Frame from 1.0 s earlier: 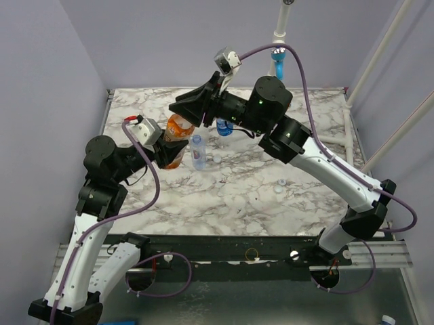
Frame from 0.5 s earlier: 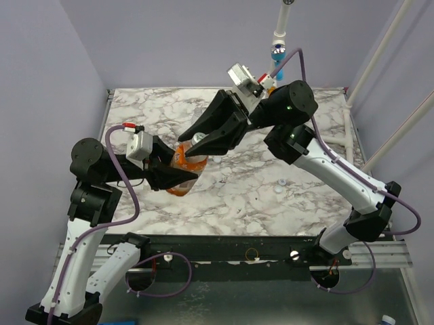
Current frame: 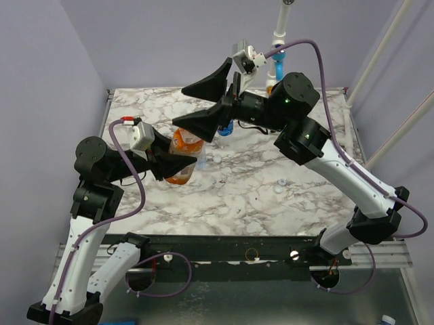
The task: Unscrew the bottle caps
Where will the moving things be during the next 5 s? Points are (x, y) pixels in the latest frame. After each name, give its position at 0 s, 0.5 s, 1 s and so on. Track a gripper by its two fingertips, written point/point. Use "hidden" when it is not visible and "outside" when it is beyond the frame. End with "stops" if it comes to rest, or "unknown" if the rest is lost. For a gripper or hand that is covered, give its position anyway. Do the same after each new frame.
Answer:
orange-labelled bottle: (184, 156) (175, 136) (175, 138) (184, 159) (188, 166) (181, 148) (176, 139) (178, 135) (209, 149) (223, 164) (225, 169)
white bottle cap: hidden hidden hidden (197, 137) (201, 132) hidden (243, 183) stops
robot's left gripper: (194, 147)/(197, 155) (179, 127)/(185, 134) (177, 127)/(183, 133) (195, 147)/(197, 155) (199, 170)/(198, 178) (191, 140)/(195, 147) (181, 130)/(187, 136) (175, 127)/(194, 148) (172, 141)/(191, 160) (164, 143)/(186, 157) (163, 145)/(185, 158)
robot's right gripper: (173, 119)/(181, 91) (167, 100)/(185, 85) (172, 96)/(177, 93) (181, 123)/(181, 114) (190, 156)/(181, 133) (175, 108)/(188, 82) (168, 108)/(184, 94) (175, 110)/(180, 105) (205, 127)/(211, 121) (214, 144)/(220, 139) (216, 153)/(222, 149)

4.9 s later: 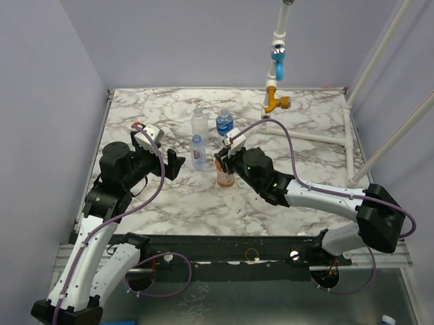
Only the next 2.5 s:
robot's left gripper: (163, 145)/(185, 157) (164, 146)/(186, 158) (163, 146)/(186, 157) (142, 154)/(164, 156) (141, 159)/(162, 160) (138, 157)/(159, 158)
robot's right gripper: (216, 153)/(222, 149) (213, 157)/(227, 148) (212, 153)/(234, 140) (266, 140)/(290, 138) (319, 147)/(338, 161) (321, 148)/(342, 159)

